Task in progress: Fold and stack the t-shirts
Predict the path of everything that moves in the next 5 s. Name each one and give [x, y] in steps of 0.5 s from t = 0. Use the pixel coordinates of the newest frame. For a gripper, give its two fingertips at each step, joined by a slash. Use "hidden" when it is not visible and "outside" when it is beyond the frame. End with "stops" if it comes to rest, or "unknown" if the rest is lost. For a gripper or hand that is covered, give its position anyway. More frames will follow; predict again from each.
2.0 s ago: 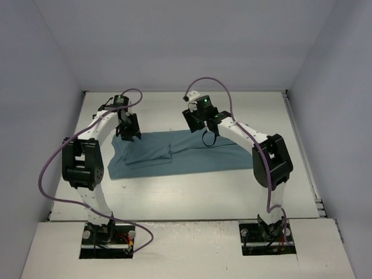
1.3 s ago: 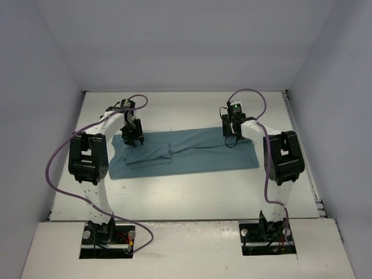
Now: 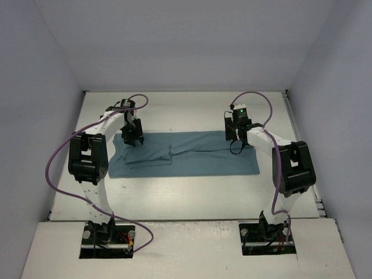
teal t-shirt: [184, 155] [184, 155] [184, 155] [184, 155] [184, 155] [184, 155] [184, 155] [184, 155] [184, 154] [181, 151] [175, 151]
robot's left gripper: [135, 145]/[142, 143] [136, 145]/[142, 143] [136, 145]/[142, 144] [136, 145]/[143, 144] [136, 145]/[143, 144] [136, 143]/[143, 141] [136, 143]/[143, 142] [135, 142]/[142, 140] [138, 140]/[145, 139] [144, 123]/[151, 122] [141, 103]/[150, 102]
robot's right gripper: [229, 136]/[239, 136] [228, 139]/[238, 138] [229, 143]/[238, 141] [233, 146]/[241, 145] [234, 149]/[242, 149] [229, 141]/[236, 140] [233, 155]/[241, 155] [233, 141]/[241, 140] [230, 153]/[238, 153] [210, 170]/[219, 169] [190, 160]/[199, 157]

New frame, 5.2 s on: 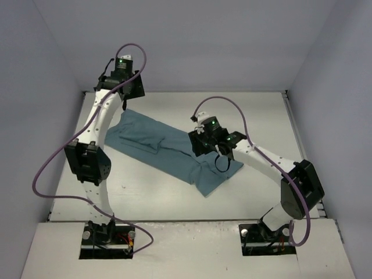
teal t-shirt: [173, 151] [172, 153] [171, 155] [162, 153] [160, 152] [160, 152] [161, 150] [166, 148] [172, 147] stops
robot's left gripper: [133, 97]/[143, 95] [137, 134]/[146, 133] [138, 123]/[147, 121] [144, 110]/[153, 109] [94, 87]/[110, 82] [104, 145]/[118, 138] [103, 149]/[118, 143] [106, 151]/[121, 145] [120, 158]/[135, 154] [133, 195]/[146, 189] [142, 205]/[154, 200]
robot's right gripper: [194, 150]/[203, 145] [206, 164]/[215, 159] [190, 176]/[199, 171] [164, 190]/[172, 183] [163, 131]/[173, 125] [156, 121]/[164, 113] [160, 121]/[168, 114] [178, 117]/[189, 114] [186, 117]/[205, 113] [207, 157]/[218, 157] [208, 190]/[220, 189]

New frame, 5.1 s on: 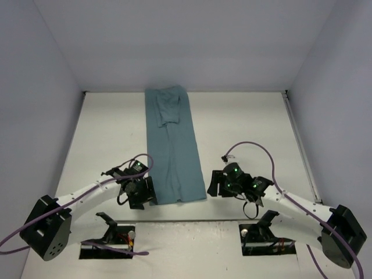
teal t-shirt: [173, 147] [173, 147] [173, 147] [173, 150] [173, 150] [170, 136] [169, 132] stops
robot's left gripper: [144, 206]/[156, 202] [147, 202]/[155, 199] [153, 200]/[156, 199] [153, 202]/[155, 201] [151, 199]/[153, 197] [146, 153]/[147, 152] [149, 136]/[151, 135] [141, 121]/[149, 117] [136, 155]/[147, 151] [147, 152]/[151, 151] [146, 166]/[149, 164]
robot's right gripper: [208, 191]/[219, 191] [202, 195]/[213, 195] [195, 196]/[204, 195] [200, 202]/[201, 202] [196, 199]/[198, 199] [189, 155]/[191, 155] [189, 140]/[190, 140] [190, 123]/[197, 122] [191, 148]/[201, 145] [183, 149]/[184, 148] [188, 164]/[189, 164]

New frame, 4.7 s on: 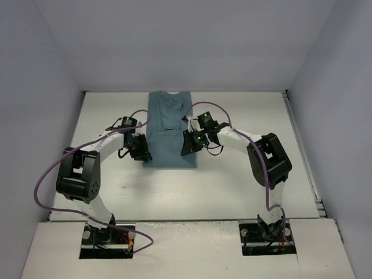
teal t-shirt: [170, 131] [171, 133] [171, 133] [172, 133] [173, 133] [174, 133] [174, 133] [174, 133] [174, 133] [173, 133] [177, 146]
robot's left gripper: [147, 159]/[151, 158] [145, 166]/[148, 164] [150, 127]/[153, 125] [151, 142]/[154, 141] [136, 132]/[143, 128] [137, 177]/[147, 172] [141, 178]/[150, 173] [146, 174]/[153, 170] [148, 172]/[154, 169] [150, 172]/[152, 171] [152, 180]/[153, 179]
robot's right gripper: [181, 155]/[182, 155] [190, 162]/[191, 162] [182, 130]/[184, 129] [186, 140]/[188, 141] [191, 131]/[197, 131] [202, 158]/[215, 160] [197, 167]/[208, 169] [193, 163]/[200, 166] [194, 165]/[202, 167] [196, 168]/[197, 168] [202, 181]/[204, 181]

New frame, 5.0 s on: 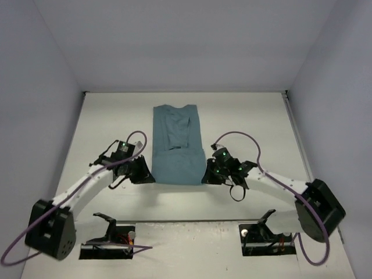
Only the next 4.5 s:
teal t-shirt: [177, 146] [177, 160] [175, 158] [174, 152] [175, 146] [177, 142] stops
robot's left gripper: [152, 180]/[153, 179] [149, 205]/[150, 204] [144, 165]/[145, 164] [145, 142]/[147, 141] [151, 129]/[152, 128] [155, 116]/[160, 115] [155, 115]/[160, 113] [161, 131]/[163, 130] [154, 124]/[159, 122] [116, 107]/[131, 105]
robot's right gripper: [202, 181]/[204, 181] [205, 207]/[206, 206] [201, 164]/[203, 164] [197, 145]/[199, 145] [196, 132]/[198, 132] [199, 125]/[206, 126] [196, 117]/[198, 117] [196, 137]/[197, 137] [209, 129]/[212, 129] [239, 112]/[262, 108]

